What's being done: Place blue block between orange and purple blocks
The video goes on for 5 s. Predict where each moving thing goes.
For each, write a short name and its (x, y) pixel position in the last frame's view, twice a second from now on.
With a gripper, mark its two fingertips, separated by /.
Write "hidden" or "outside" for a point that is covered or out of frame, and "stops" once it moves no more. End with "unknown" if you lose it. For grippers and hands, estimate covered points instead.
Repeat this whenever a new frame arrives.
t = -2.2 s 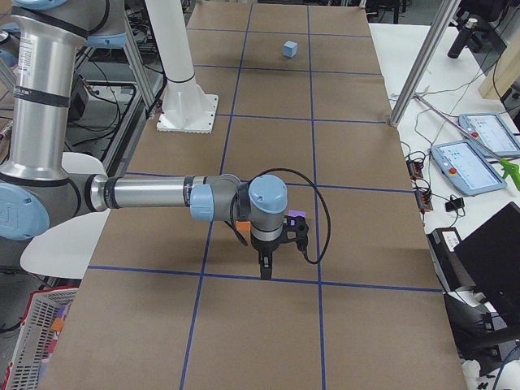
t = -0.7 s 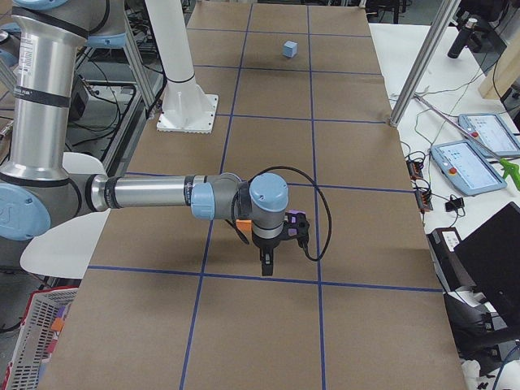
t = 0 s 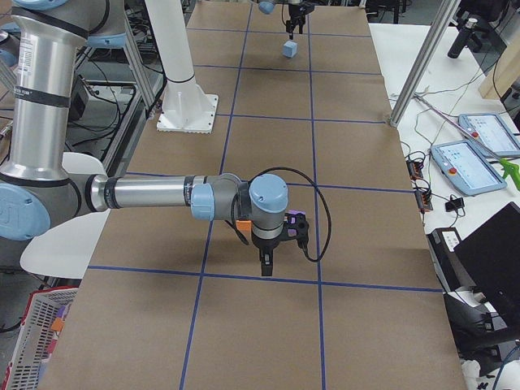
light blue block: (290, 50) (290, 50) (290, 50) (290, 50) (291, 50) (292, 59) (293, 74) (291, 89) (288, 104) (286, 113) (286, 113)
robot's left gripper: (302, 35)/(293, 40) (299, 40)/(291, 46) (296, 44)/(289, 50) (292, 49)/(286, 55) (292, 51)/(287, 56) (299, 55)/(295, 59) (291, 77)/(289, 82) (284, 101)/(283, 108) (287, 110)/(285, 119) (293, 98)/(291, 108) (312, 66)/(306, 75)
robot's right gripper: (264, 243)/(266, 271) (264, 243)/(266, 271) (264, 243)/(266, 271) (264, 243)/(266, 271) (264, 243)/(266, 271) (264, 243)/(266, 271) (264, 244)/(265, 272) (264, 244)/(265, 272) (264, 243)/(266, 271) (277, 234)/(283, 261) (300, 192)/(310, 217)

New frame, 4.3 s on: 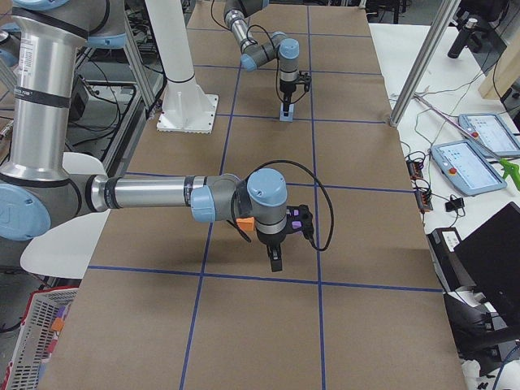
light blue block: (286, 113) (286, 113) (286, 113) (286, 113) (286, 113) (286, 113) (287, 113) (288, 113) (292, 120) (291, 141) (283, 170)
robot's left gripper: (290, 105)/(287, 116) (302, 80)/(297, 89) (327, 45)/(320, 53) (329, 15)/(324, 23) outside/(312, 5) outside/(304, 2) outside/(302, 3) stops
robot's right gripper: (271, 239)/(275, 267) (289, 215)/(298, 241) (311, 154)/(318, 178) (308, 116)/(313, 133) (298, 100)/(299, 114) (294, 102)/(294, 114) (288, 105)/(289, 116) (287, 111)/(287, 119) (293, 115)/(294, 124) (293, 141)/(296, 151) (282, 174)/(285, 186)

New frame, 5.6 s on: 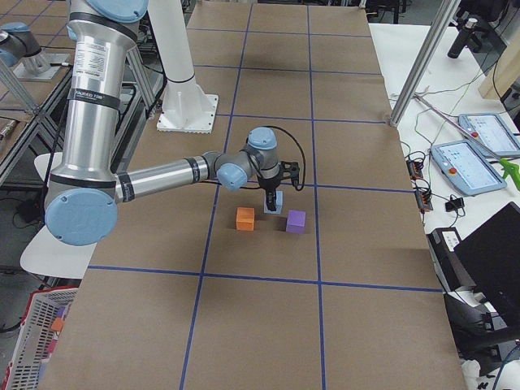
light blue block: (273, 202) (273, 215) (273, 220) (273, 220) (273, 220) (273, 220) hidden hidden hidden hidden hidden
robot's left gripper: outside/(300, 4) outside/(301, 4) outside/(301, 4) outside/(301, 4) outside/(300, 4) outside/(300, 5) outside/(300, 5) outside/(298, 6) outside outside outside
robot's right gripper: (274, 198)/(274, 211) (274, 212)/(273, 225) (274, 216)/(273, 229) (275, 214)/(274, 228) (276, 206)/(275, 226) (282, 206)/(283, 228) (280, 229)/(285, 255) (270, 242)/(274, 269) (269, 248)/(272, 276) stops

